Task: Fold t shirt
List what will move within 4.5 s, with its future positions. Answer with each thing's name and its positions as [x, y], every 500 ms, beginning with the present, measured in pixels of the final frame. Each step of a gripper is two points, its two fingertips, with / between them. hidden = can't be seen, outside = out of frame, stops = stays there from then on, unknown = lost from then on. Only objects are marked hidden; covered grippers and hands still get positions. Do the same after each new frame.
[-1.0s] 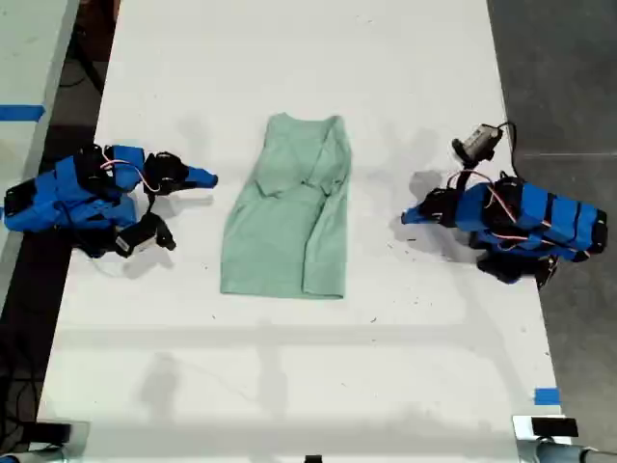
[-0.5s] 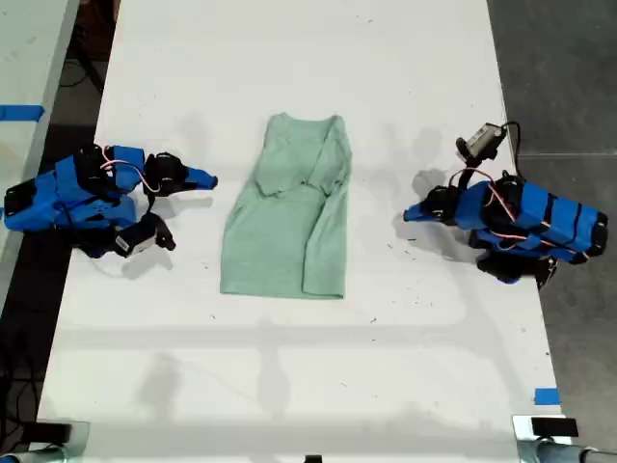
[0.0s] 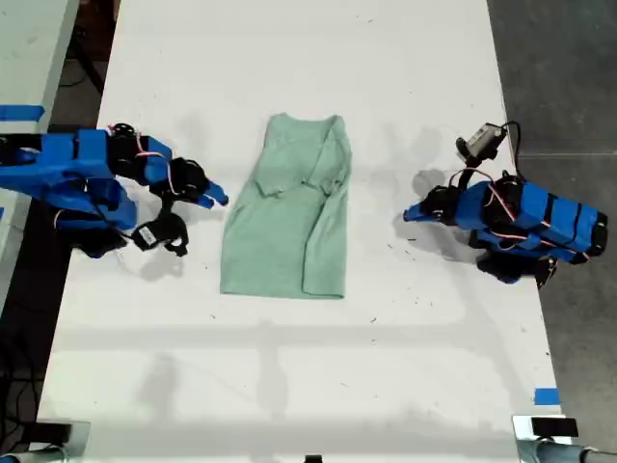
robot's left gripper: [219, 201]/[224, 200] [223, 229]/[237, 229] [231, 238]/[233, 238] [259, 232]/[259, 232] [293, 229]/[293, 229] [307, 229]/[326, 232] [253, 144]/[253, 144] [219, 183]/[219, 183] stops

